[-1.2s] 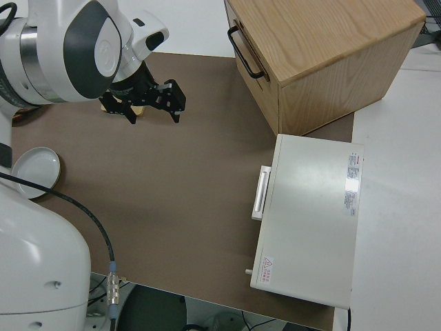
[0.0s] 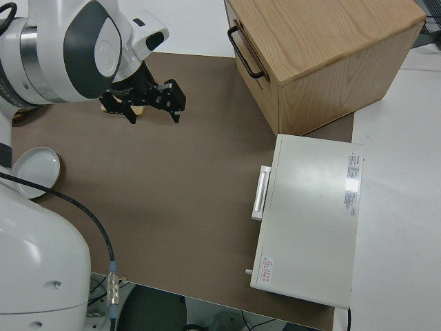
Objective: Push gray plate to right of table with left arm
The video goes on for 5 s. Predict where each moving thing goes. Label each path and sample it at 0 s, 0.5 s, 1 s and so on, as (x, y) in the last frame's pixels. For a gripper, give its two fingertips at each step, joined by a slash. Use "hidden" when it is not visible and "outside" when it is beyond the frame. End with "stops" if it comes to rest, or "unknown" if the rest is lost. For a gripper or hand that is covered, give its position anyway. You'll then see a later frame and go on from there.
gray plate: (36, 173) (36, 173) (36, 173) (36, 173) (36, 173) (35, 172) (34, 172) (34, 172) (43, 171) (64, 169) (87, 173)
left gripper: outside outside outside outside (19, 170)/(2, 177) (17, 170)/(9, 175) (16, 170)/(14, 173) (16, 170)/(14, 173) (24, 170)/(22, 173) (45, 170)/(43, 174) (66, 176)/(64, 179)

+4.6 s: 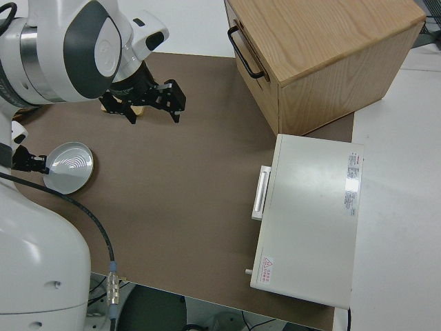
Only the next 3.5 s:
gray plate: (68, 168) (91, 174) (114, 180) (136, 185) stops
left gripper: (49, 170)/(47, 174) (71, 177)/(68, 181) (93, 184)/(89, 188) (113, 191)/(108, 194) (118, 184)/(96, 192) outside outside outside

